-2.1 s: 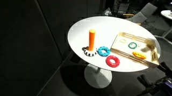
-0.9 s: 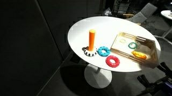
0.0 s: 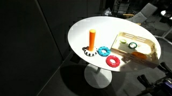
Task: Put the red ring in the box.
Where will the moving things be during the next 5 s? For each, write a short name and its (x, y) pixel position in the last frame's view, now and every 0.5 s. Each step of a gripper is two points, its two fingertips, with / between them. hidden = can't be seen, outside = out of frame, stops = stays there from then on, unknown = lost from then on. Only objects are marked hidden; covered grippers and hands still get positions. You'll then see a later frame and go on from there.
gripper: (169, 18)/(163, 23) (168, 19)/(162, 24) (157, 32)/(153, 39) (145, 43)/(141, 51) (139, 47)/(135, 55) (139, 49)/(135, 57) (136, 51)/(132, 60) (131, 51)/(127, 59) (126, 51)/(122, 58) (123, 52)/(118, 60) (122, 54)/(118, 61)

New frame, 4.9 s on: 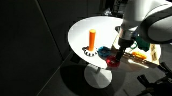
red ring: (113, 61) (113, 61) (113, 61) (113, 61) (113, 61) (113, 61) (113, 61) (114, 61) (115, 55) (120, 46) (130, 43)
gripper: (122, 53)/(118, 61) (122, 54)/(117, 61) (121, 52)/(117, 59) (121, 52)/(116, 58) (120, 52)/(115, 58) (119, 53)/(115, 60) (119, 54)/(115, 61) (117, 57)/(115, 60) (117, 52)/(115, 55) (122, 42)/(120, 44) (134, 40)/(132, 42)

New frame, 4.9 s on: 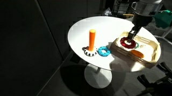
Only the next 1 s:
red ring: (128, 43) (136, 45) (145, 46)
gripper: (131, 40)/(129, 42) (143, 42)/(141, 44) (150, 41)/(144, 46)

